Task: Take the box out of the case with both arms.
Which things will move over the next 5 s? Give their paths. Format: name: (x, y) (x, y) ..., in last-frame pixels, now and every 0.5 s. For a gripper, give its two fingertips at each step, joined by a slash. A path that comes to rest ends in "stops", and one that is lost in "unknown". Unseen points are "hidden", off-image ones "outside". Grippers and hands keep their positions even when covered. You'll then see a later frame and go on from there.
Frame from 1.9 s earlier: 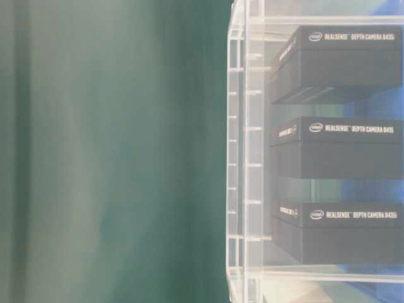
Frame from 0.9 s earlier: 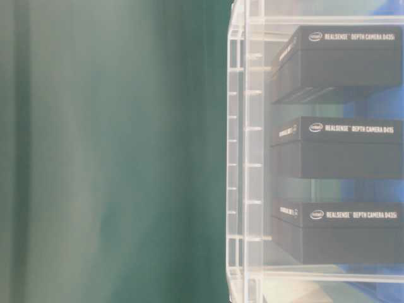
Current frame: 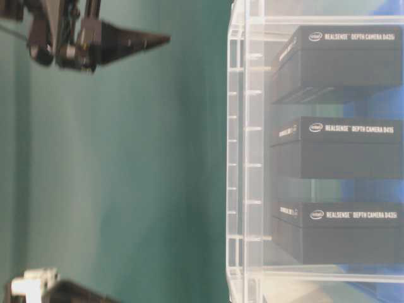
left gripper: (129, 302)/(133, 302) (134, 234)/(139, 276) (140, 197)/(147, 255) (147, 191)/(152, 249) (149, 193)/(154, 251) (151, 196)/(155, 254) (153, 198)/(157, 257) (163, 199)/(166, 257) (200, 199)/(202, 256) (238, 199)/(239, 255) (273, 203)/(270, 261)
right gripper: (170, 39)/(177, 0) (169, 92)/(177, 42) (168, 113)/(177, 58) (168, 111)/(177, 57) (170, 109)/(178, 54) (173, 107)/(181, 51) (177, 102)/(183, 45) (184, 102)/(189, 46) (213, 103)/(217, 47) (243, 104)/(244, 48) (274, 102)/(277, 44)

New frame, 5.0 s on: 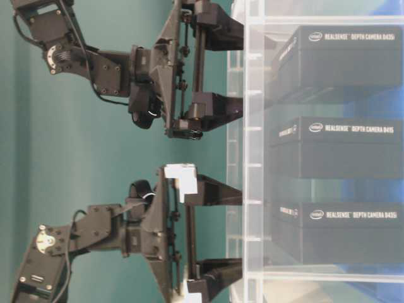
black RealSense D435i box: (337, 64) (336, 66) (336, 69) (334, 68) (334, 70) (321, 74) (230, 76) (166, 78) (139, 77) stops
black RealSense D435i box: (340, 232) (340, 230) (340, 229) (340, 234) (340, 237) (327, 242) (233, 222) (159, 220) (126, 224) stops
left gripper: (273, 203)/(270, 261) (282, 197)/(283, 256) (292, 191)/(297, 252) (293, 200)/(295, 253) (292, 203)/(294, 256) (268, 209)/(269, 259) (188, 191)/(191, 243) (116, 191)/(119, 244) (87, 193)/(84, 248) stops
right gripper: (273, 102)/(276, 44) (284, 105)/(288, 47) (295, 109)/(299, 50) (295, 106)/(299, 54) (295, 107)/(299, 57) (271, 112)/(275, 61) (197, 114)/(199, 63) (132, 112)/(134, 61) (103, 111)/(105, 61) stops

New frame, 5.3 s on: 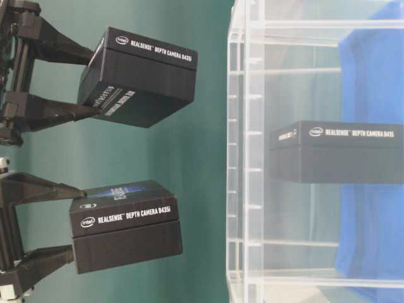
black RealSense D435i box: (138, 77) (138, 77) (136, 73) (127, 62) (104, 38) (81, 14) (81, 14) (81, 14) (83, 14) (186, 14) (294, 13)
black RealSense D435i box: (126, 227) (126, 227) (121, 232) (108, 247) (92, 268) (76, 290) (78, 290) (78, 290) (83, 292) (199, 295) (319, 298)
left gripper: (86, 194)/(83, 250) (86, 194)/(83, 250) (81, 196)/(76, 255) (71, 199)/(62, 264) outside outside outside outside outside outside (263, 259)/(252, 302)
right gripper: (102, 110)/(104, 61) (102, 110)/(104, 61) (97, 110)/(99, 57) (80, 102)/(82, 44) (42, 71)/(43, 22) (4, 41)/(4, 1) (4, 40)/(4, 0) (4, 40)/(4, 0) (5, 40)/(5, 0) (121, 40)/(123, 0) (242, 39)/(246, 0)

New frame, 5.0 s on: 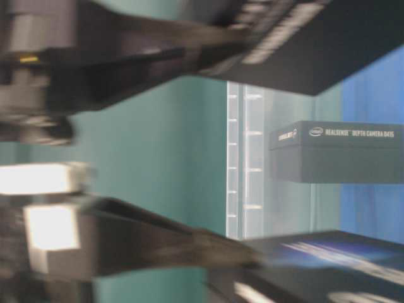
black RealSense D435i box: (299, 13) (327, 24) (356, 35) (377, 37) (386, 33) (391, 51) stops
black RealSense D435i box: (325, 298) (351, 295) (376, 292) (394, 286) (400, 278) stops
left gripper: (263, 259)/(252, 302) (317, 255)/(311, 302) (372, 252)/(369, 302) (403, 246)/(403, 302) (403, 240)/(403, 302) (396, 239)/(396, 302) (351, 230)/(350, 302) (282, 226)/(279, 302) (176, 230)/(167, 302) (69, 234)/(55, 302) (45, 236)/(31, 302)
right gripper: (249, 39)/(252, 0) (305, 47)/(310, 0) (362, 55)/(367, 0) (398, 52)/(402, 0) (403, 34)/(403, 0) (392, 27)/(397, 0) (352, 31)/(358, 0) (291, 34)/(298, 0) (197, 34)/(204, 0) (102, 35)/(109, 0) (82, 35)/(88, 0)

